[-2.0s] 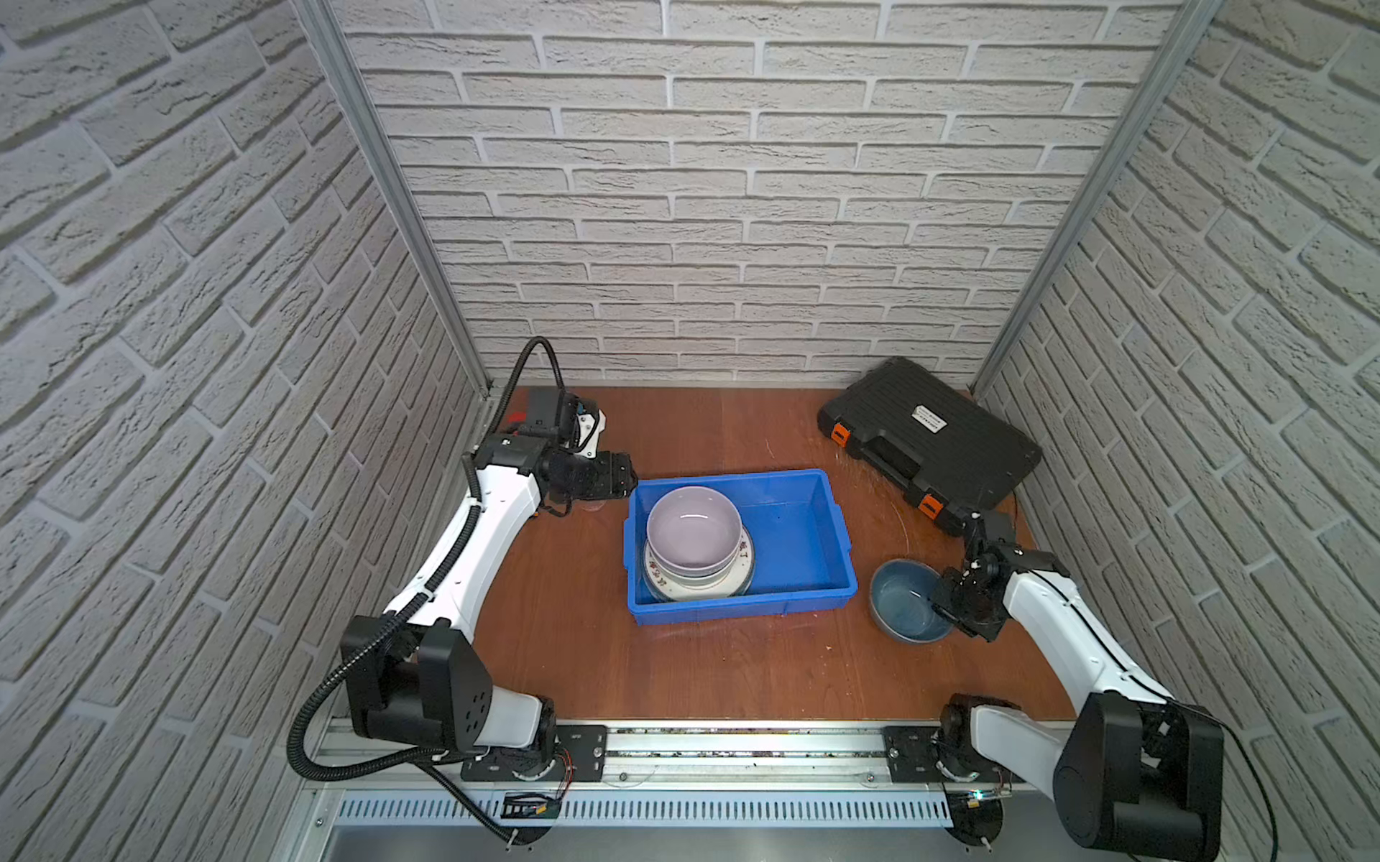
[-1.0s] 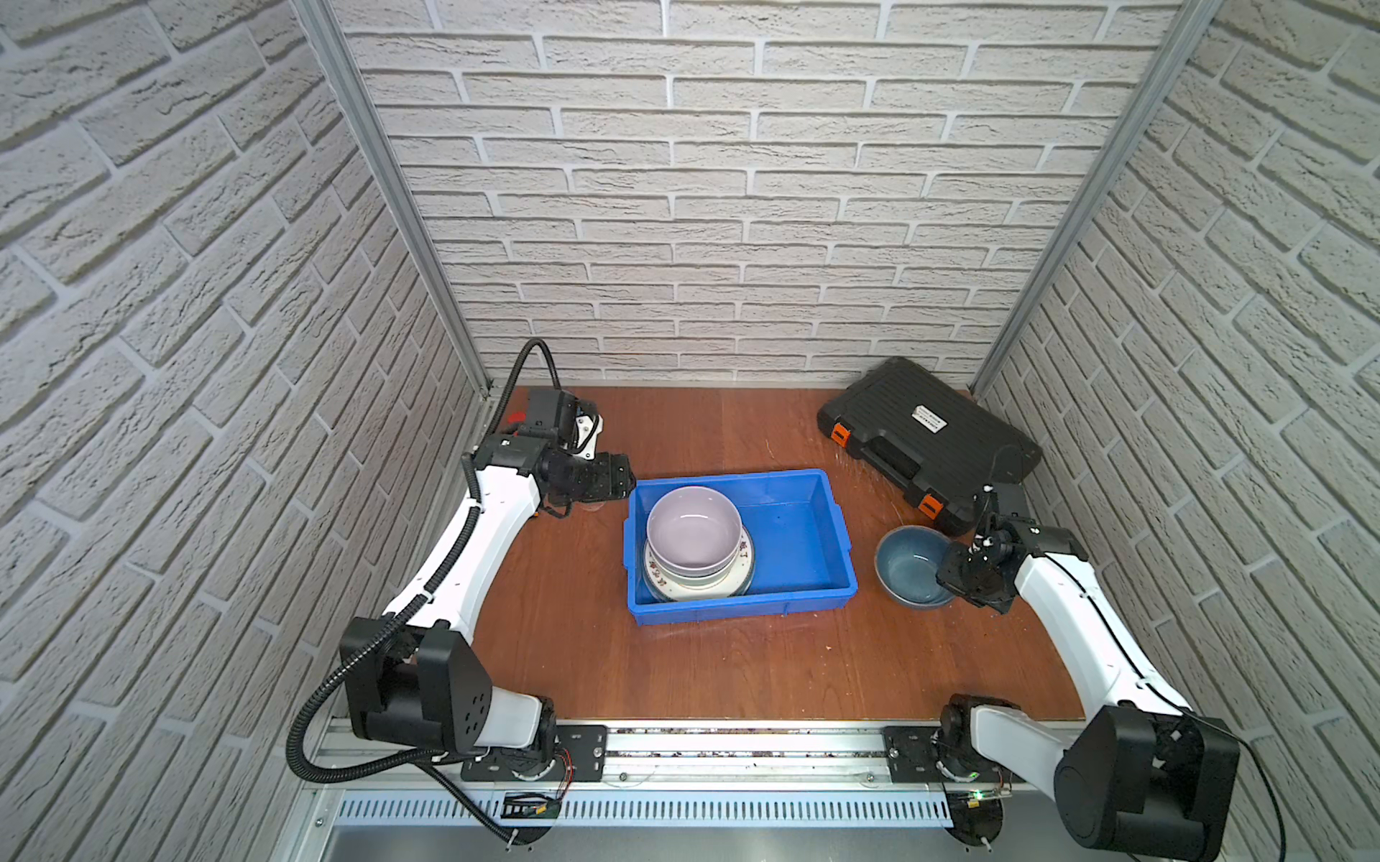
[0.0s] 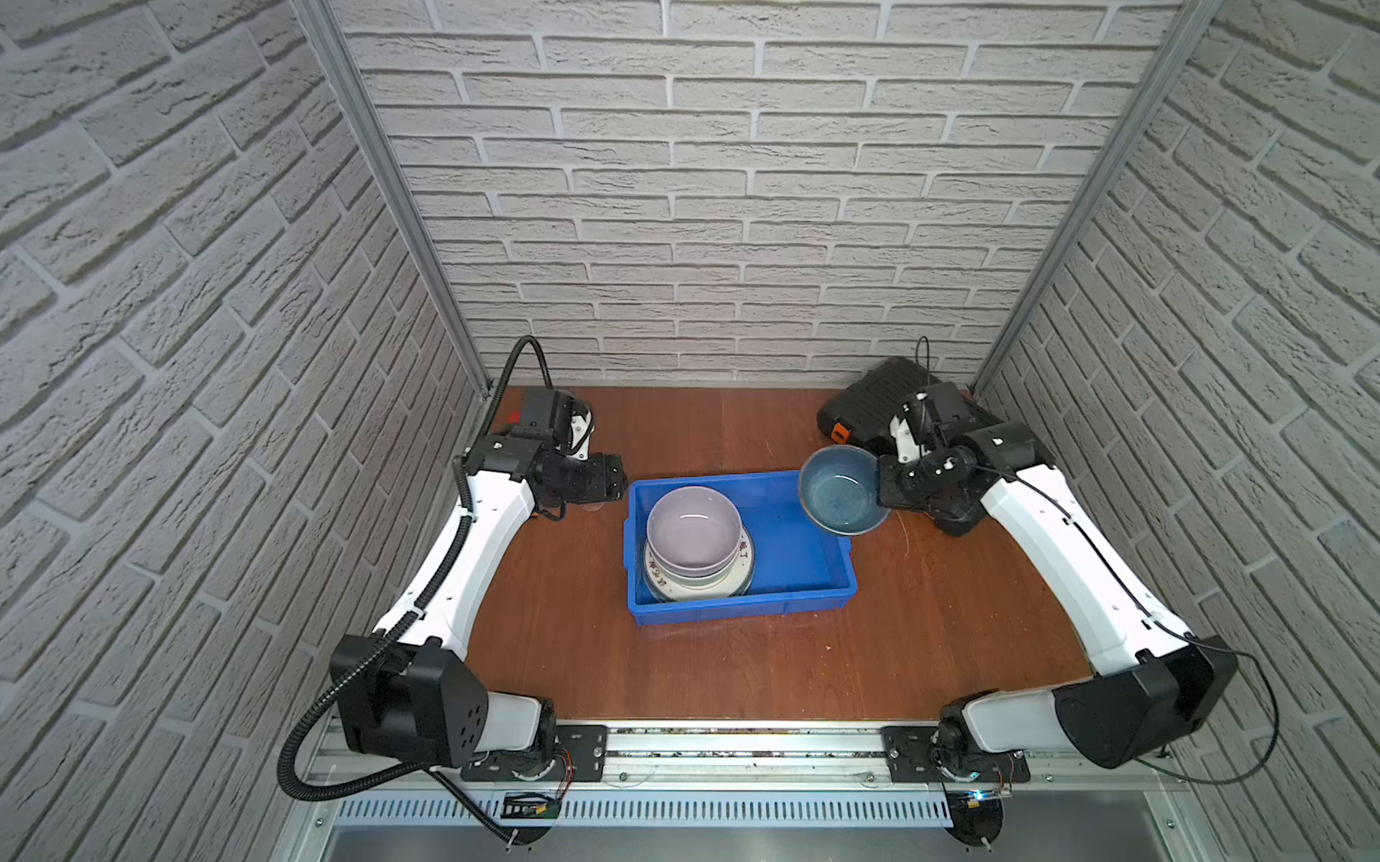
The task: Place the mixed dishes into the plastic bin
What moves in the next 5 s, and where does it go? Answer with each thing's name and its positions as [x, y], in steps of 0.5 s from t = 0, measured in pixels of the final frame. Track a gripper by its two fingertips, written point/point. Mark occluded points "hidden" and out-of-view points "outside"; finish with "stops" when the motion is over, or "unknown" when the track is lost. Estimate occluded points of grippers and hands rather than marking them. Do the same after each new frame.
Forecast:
dark blue bowl: [843, 489] [752, 485] [716, 498] [695, 514] [692, 525] stops
robot's left gripper: [580, 492]/[623, 482] [567, 503]/[613, 493] [563, 505]/[609, 495] [563, 507]/[609, 497] [563, 507]/[609, 497] [564, 507]/[610, 497] [565, 508]/[611, 498] [565, 506]/[610, 497] [554, 495]/[591, 483] [542, 470]/[567, 460] [550, 472]/[565, 465]
robot's right gripper: [881, 492]/[886, 492] [788, 477]/[792, 476] [737, 488]/[740, 487] [728, 498]/[732, 497] [725, 507]/[729, 506] [724, 508]/[730, 505] [720, 506]/[731, 503] [717, 493]/[740, 486] [745, 491]/[775, 486] [761, 498]/[791, 493] [767, 502]/[797, 498]

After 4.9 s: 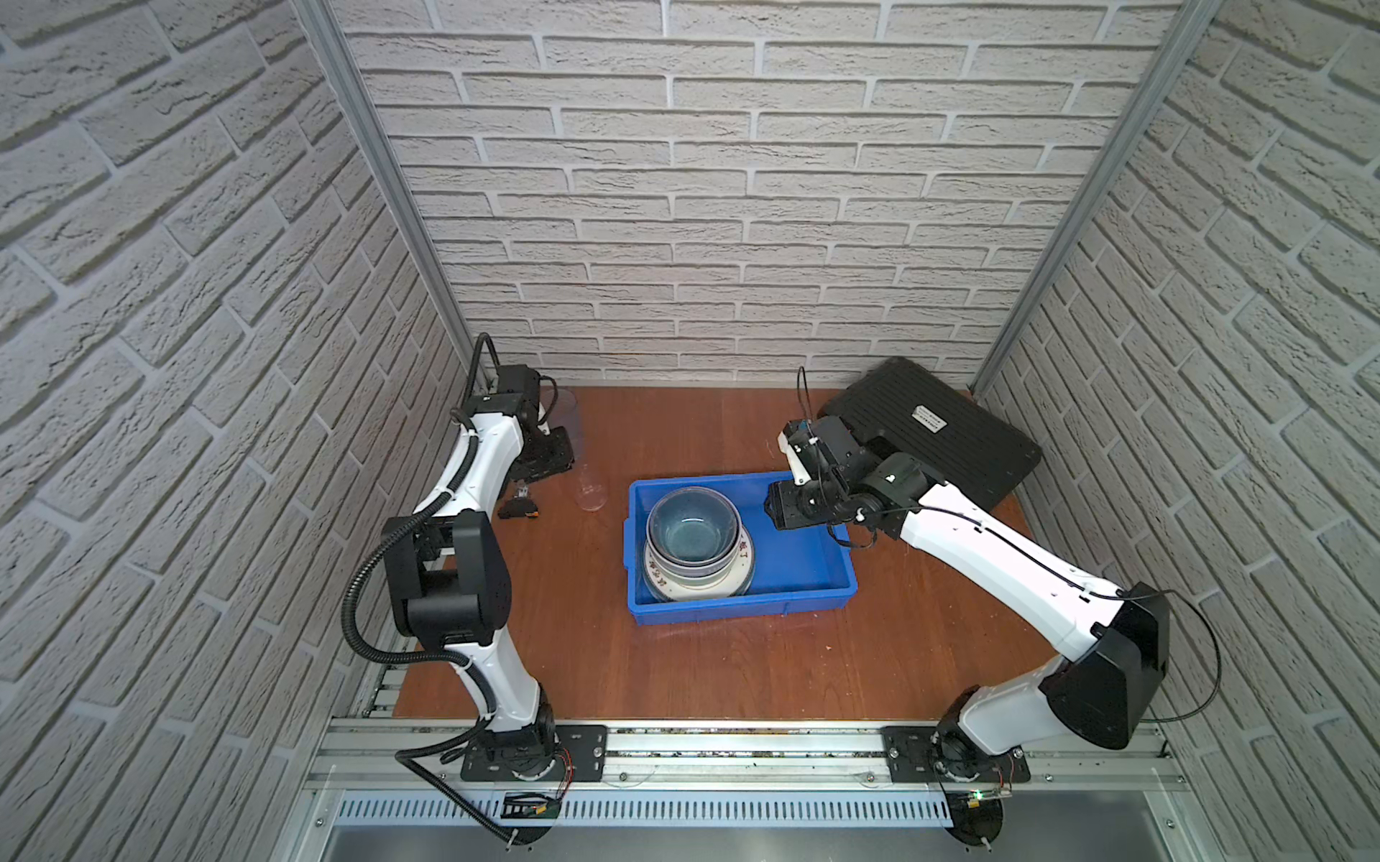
translucent pink cup: [589, 483] [589, 483] [592, 479] [596, 463] [621, 422] [666, 429] [705, 431] [736, 436] [744, 437] [748, 439] [752, 450]
robot's left gripper: [549, 474]/[566, 466] [554, 470]/[564, 465] [560, 470]/[562, 469] [561, 458]/[563, 457] [589, 422]/[591, 421] [641, 421]/[643, 421] [697, 426]/[699, 427] [710, 429]/[712, 430] [719, 430]/[721, 430] [727, 431]/[729, 432] [736, 436]/[746, 438]
robot's right gripper: [767, 502]/[797, 498] [767, 502]/[797, 498] [766, 504]/[795, 499] [762, 507]/[790, 502] [758, 497]/[782, 494] [758, 481]/[781, 478] [747, 461]/[770, 456] [751, 446]/[772, 441] [756, 440]/[774, 437] [768, 433]/[778, 432] [778, 440]/[782, 440]

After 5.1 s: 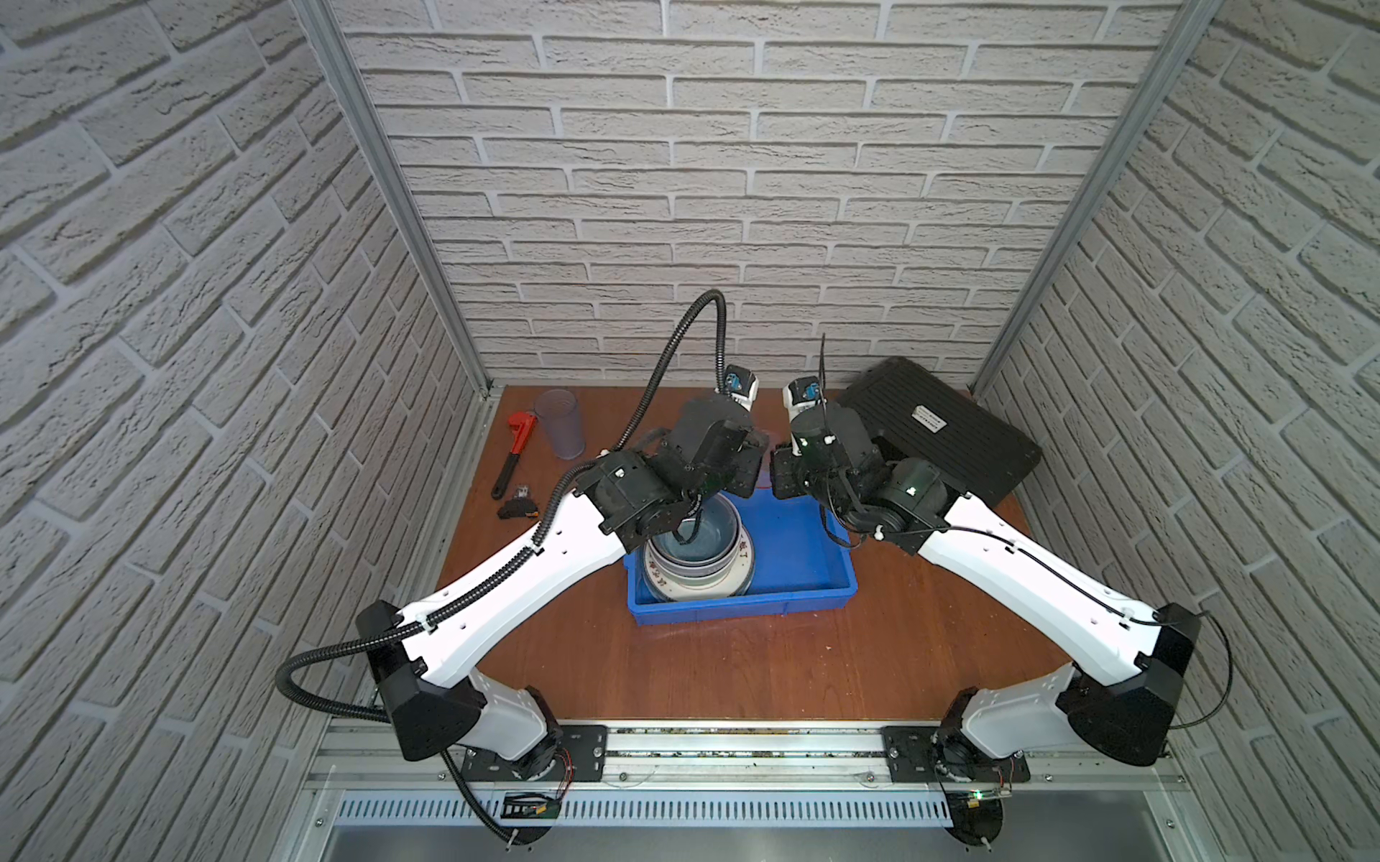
translucent pink cup: [753, 453] [755, 461] [775, 460] [788, 470] [796, 489] [802, 497] stops
robot's left gripper: [739, 439]/[750, 441] [726, 453]/[750, 458] [672, 440]/[714, 445] [615, 449]/[659, 448] [579, 462]/[626, 457] [572, 469]/[619, 463] [565, 473]/[613, 467] [563, 473]/[612, 467] [546, 473]/[595, 464] [512, 462]/[551, 444] [513, 421]/[538, 406]
robot's right gripper: [778, 445]/[781, 445] [777, 448]/[780, 448] [808, 452]/[811, 452] [810, 459]/[812, 459] [820, 469]/[823, 469] [828, 472]/[831, 472] [825, 475]/[830, 473] [821, 470]/[835, 467] [822, 447]/[849, 443] [822, 463]/[850, 459] [813, 502]/[838, 495]

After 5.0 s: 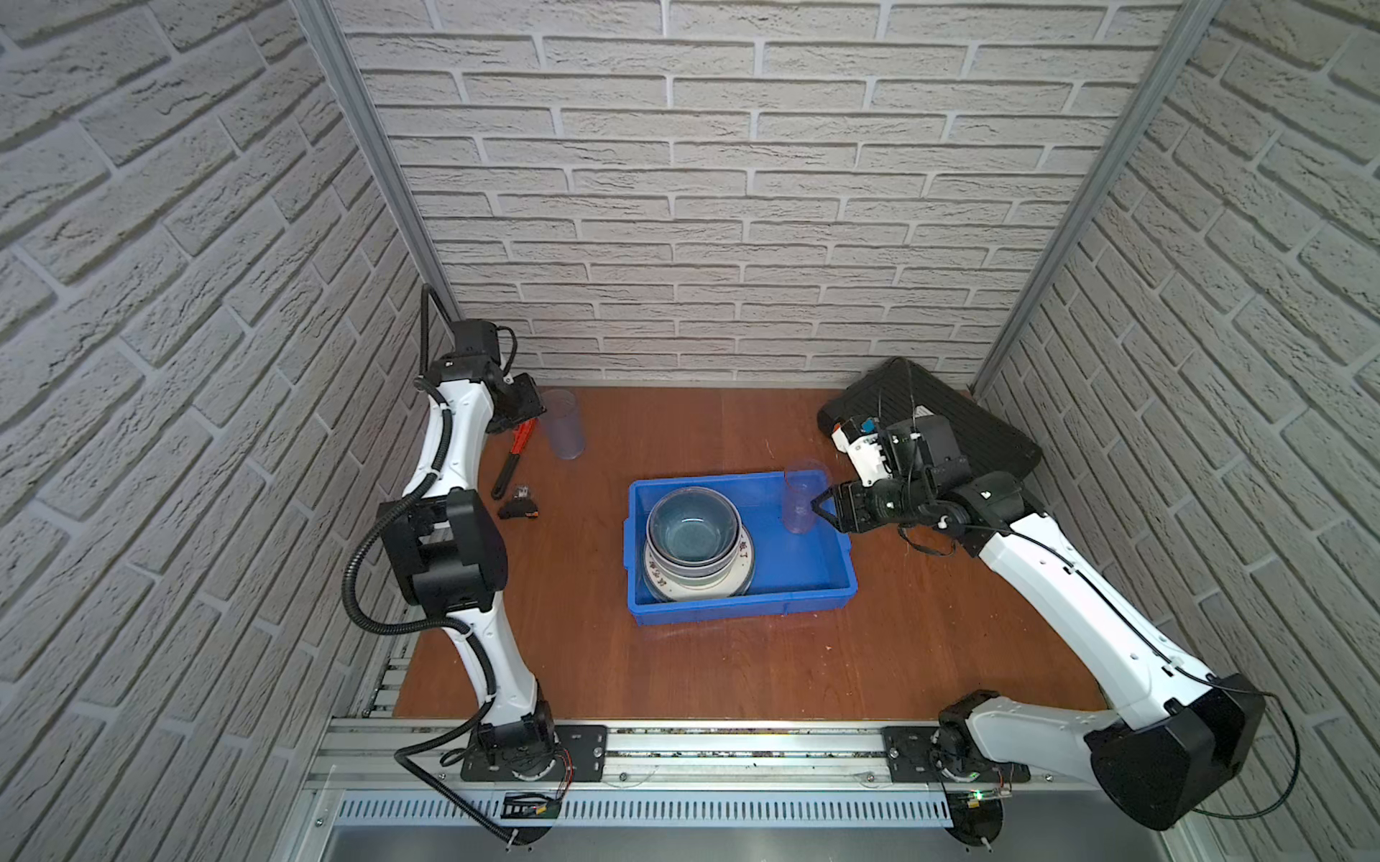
translucent blue-grey cup: [561, 425] [561, 425] [561, 425] [561, 425] [569, 425] [569, 431] [576, 397] [629, 405] [671, 416] [703, 419] [714, 425]
robot's left gripper: [514, 420]/[538, 405] [522, 403]/[542, 392] [528, 413]/[543, 404] [534, 420]/[544, 414] [541, 425]/[544, 424] [542, 434]/[544, 433] [550, 401]/[552, 400] [601, 404]/[603, 404] [654, 426]/[656, 426] [673, 423]/[675, 423] [683, 427]/[686, 427]
robot's right gripper: [813, 502]/[837, 496] [807, 510]/[831, 501] [800, 514]/[823, 505] [794, 516]/[818, 506] [791, 515]/[815, 504] [789, 515]/[813, 503] [787, 509]/[809, 498] [763, 473]/[786, 462] [705, 449]/[729, 439] [709, 435]/[736, 426] [714, 428]/[741, 421]

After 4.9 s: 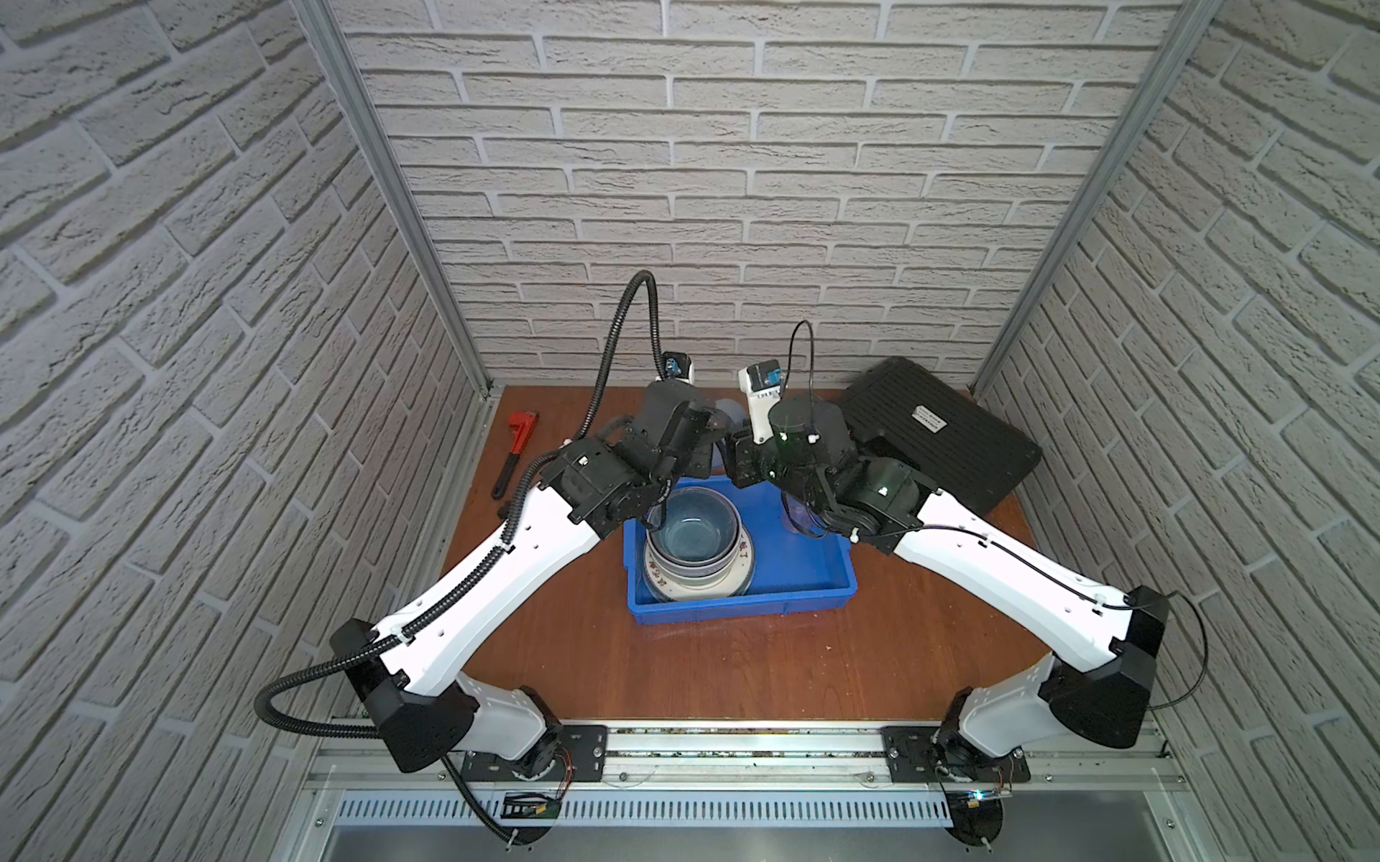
translucent blue-grey cup: [714, 425] [716, 425] [718, 434] [722, 444] [728, 447] [750, 459] [789, 472] [807, 506] [819, 540] [823, 553] [824, 555]
robot's left gripper: [684, 427]/[686, 427] [686, 430]/[689, 430] [692, 435]/[698, 435] [701, 442]/[711, 443] [704, 448]/[722, 448] [712, 456]/[733, 456] [683, 445]/[708, 444] [614, 449]/[659, 445] [584, 460]/[636, 451] [575, 462]/[627, 452] [569, 463]/[622, 451]
robot's right gripper: [714, 429]/[741, 422] [722, 420]/[740, 417] [731, 423]/[743, 421] [744, 431]/[748, 430] [756, 434]/[759, 434] [774, 446]/[777, 445] [824, 455]/[828, 454] [832, 495]/[835, 494] [839, 527]/[842, 526] [843, 543]/[846, 542] [845, 547]/[848, 546]

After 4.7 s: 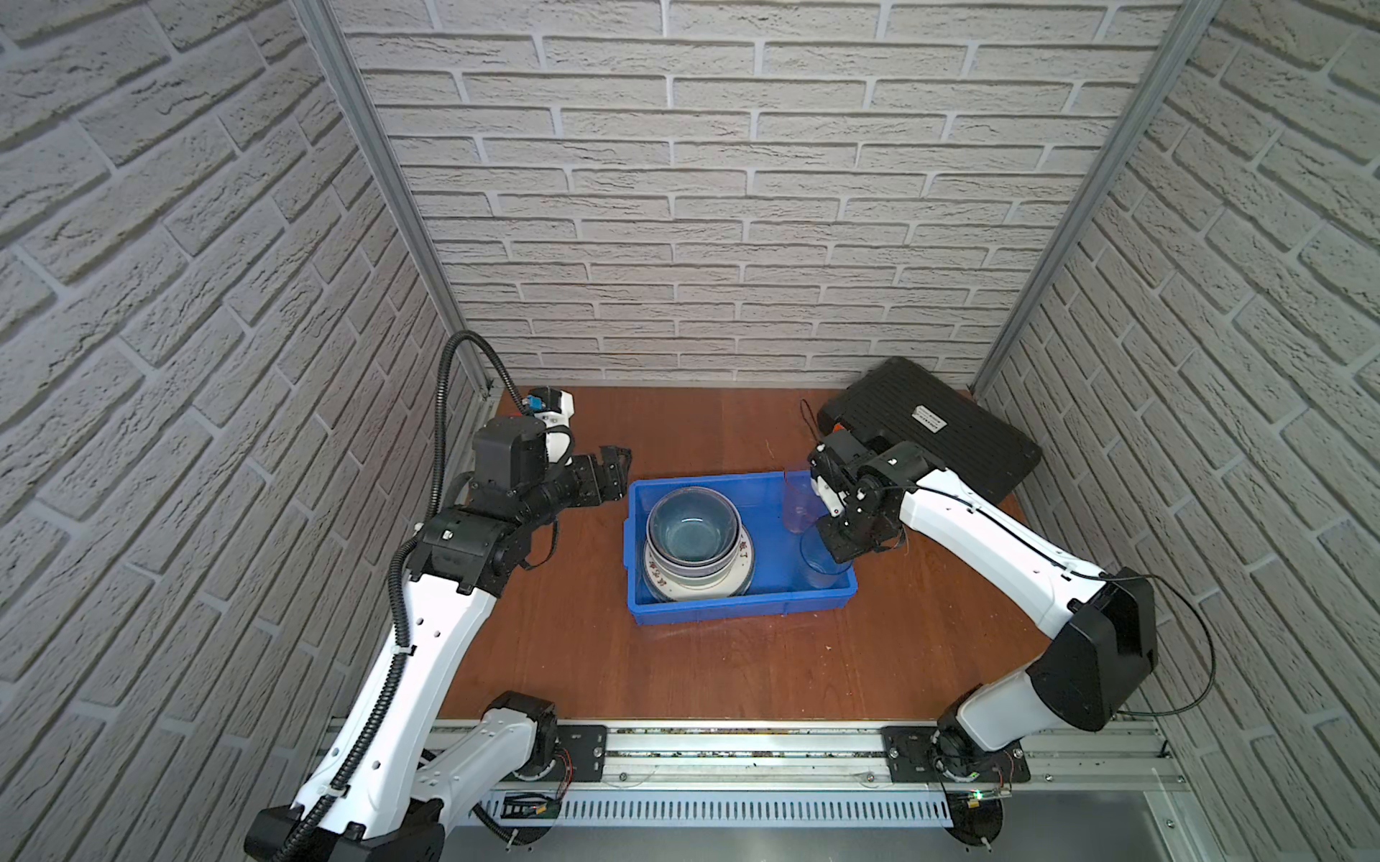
robot's left gripper: [573, 462]/[625, 451] [568, 465]/[621, 453] [566, 465]/[618, 452] [563, 468]/[616, 455] [551, 468]/[605, 453] [517, 476]/[569, 454] [513, 511]/[563, 492] [524, 512]/[575, 500] [531, 507]/[581, 499] [534, 507]/[585, 502] [519, 512]/[571, 505]
robot's right gripper: [843, 545]/[846, 544] [845, 548]/[848, 547] [842, 551]/[848, 549] [839, 554]/[851, 549] [835, 536]/[859, 529] [849, 500]/[888, 493] [885, 481]/[937, 482] [884, 507]/[933, 509] [878, 497]/[926, 500] [870, 493]/[917, 494] [868, 502]/[915, 502]

